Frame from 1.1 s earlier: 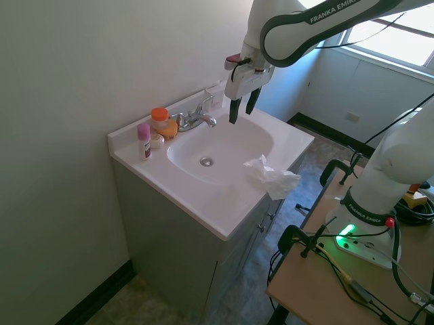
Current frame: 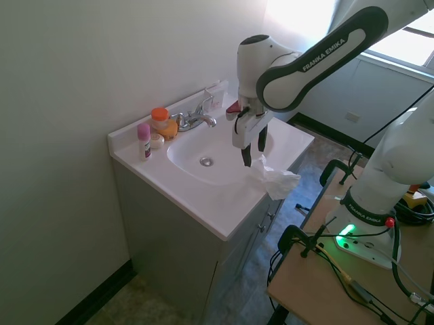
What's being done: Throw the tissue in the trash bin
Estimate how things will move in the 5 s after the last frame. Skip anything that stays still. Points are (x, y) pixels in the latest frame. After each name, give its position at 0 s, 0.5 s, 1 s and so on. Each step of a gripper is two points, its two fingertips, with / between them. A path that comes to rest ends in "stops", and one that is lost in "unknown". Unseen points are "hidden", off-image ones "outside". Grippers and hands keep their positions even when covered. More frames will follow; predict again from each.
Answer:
crumpled white tissue: (274, 179) (276, 181) (277, 181) (275, 175) (269, 145) (262, 114) (274, 94) (278, 108) (273, 123) hidden hidden
gripper: (262, 148)/(250, 162) (265, 160)/(253, 175) (264, 161)/(254, 174) (260, 162)/(255, 169) (254, 160)/(253, 161) (245, 105)/(245, 105) (273, 78)/(273, 78) (279, 95)/(279, 95) (275, 112)/(275, 112) (272, 112)/(269, 111) (272, 103)/(261, 100)

